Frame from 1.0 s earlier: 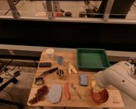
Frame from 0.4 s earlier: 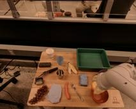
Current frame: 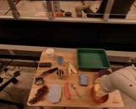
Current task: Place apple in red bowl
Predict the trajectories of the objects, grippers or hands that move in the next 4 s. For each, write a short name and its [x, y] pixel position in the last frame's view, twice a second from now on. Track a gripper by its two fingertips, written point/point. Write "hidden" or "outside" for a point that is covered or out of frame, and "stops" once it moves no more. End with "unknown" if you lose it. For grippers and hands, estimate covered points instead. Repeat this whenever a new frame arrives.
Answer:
yellow-red apple: [98, 88] [99, 87] [100, 88] [100, 88] [100, 87] [96, 93] [99, 96] [98, 96] [98, 96]
robot's right gripper: [97, 87]/[96, 83] [98, 87]/[97, 83] [99, 88]/[99, 84] [99, 90]/[99, 82] [100, 95]/[99, 77] stops

